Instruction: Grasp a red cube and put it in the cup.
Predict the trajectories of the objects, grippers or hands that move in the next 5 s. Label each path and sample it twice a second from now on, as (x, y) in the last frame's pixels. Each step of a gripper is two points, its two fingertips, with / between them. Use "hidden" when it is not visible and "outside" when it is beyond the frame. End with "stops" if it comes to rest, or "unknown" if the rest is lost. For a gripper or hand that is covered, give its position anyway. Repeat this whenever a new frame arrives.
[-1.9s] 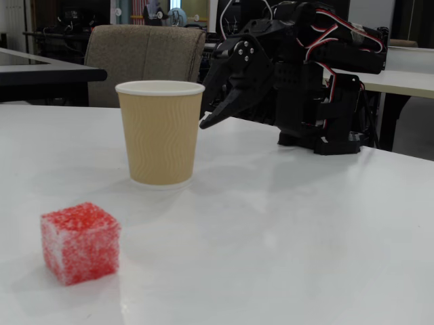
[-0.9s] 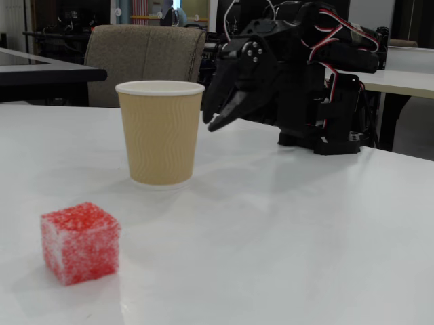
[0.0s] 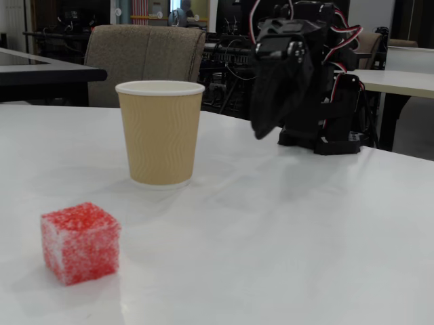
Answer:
tan paper cup: (160, 133) (160, 133) (160, 133) (160, 133) (160, 133) (160, 133) (160, 133) (160, 133) (158, 132) (149, 131) (149, 131)
black robot gripper: (254, 131)/(258, 137) (269, 134)/(271, 139) (278, 141)/(280, 146) (283, 149)/(284, 153) (265, 165)/(267, 169) (241, 184)/(244, 187) (225, 202)/(238, 203) (199, 213)/(225, 220) (154, 218)/(187, 231) (122, 221)/(159, 238) (93, 227)/(139, 248)

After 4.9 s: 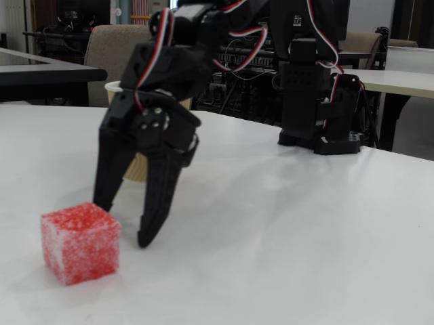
red foam cube: (81, 243) (81, 243) (81, 243) (81, 243) (81, 243) (80, 244) (78, 247) (76, 249) (73, 248) (61, 245) (68, 230)
black robot gripper: (98, 225)/(142, 246) (73, 231)/(123, 257) (73, 233)/(125, 262) (75, 235)/(130, 266) (86, 234)/(152, 267) (86, 236)/(152, 271) (67, 244)/(135, 283) (52, 253)/(120, 296) (49, 255)/(111, 295) (46, 254)/(79, 285) (55, 238)/(86, 267)

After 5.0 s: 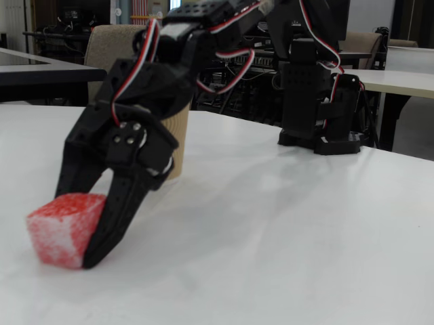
red foam cube: (68, 230) (114, 206) (128, 161) (123, 109) (123, 74) (125, 47) (127, 28) (138, 25) (154, 26) (162, 25) (158, 22)
black robot gripper: (55, 238)/(86, 267) (103, 214)/(135, 238) (117, 171)/(148, 191) (112, 121)/(139, 138) (112, 88)/(135, 101) (111, 62)/(134, 72) (112, 44)/(132, 51) (123, 41)/(141, 47) (140, 42)/(157, 47) (149, 41)/(166, 46) (145, 37)/(162, 41)

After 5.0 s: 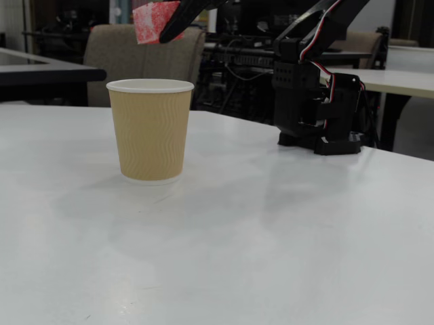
red foam cube: (158, 22) (176, 62) hidden hidden hidden hidden hidden hidden hidden hidden hidden
black robot gripper: (145, 37)/(162, 41) (149, 42)/(172, 45) (149, 41)/(172, 44) (152, 43)/(173, 46) (167, 57)/(181, 60) (183, 70)/(189, 75) (188, 85)/(192, 91) (186, 100)/(191, 107) (194, 121)/(198, 128) (209, 133)/(213, 139) (217, 138)/(221, 143)

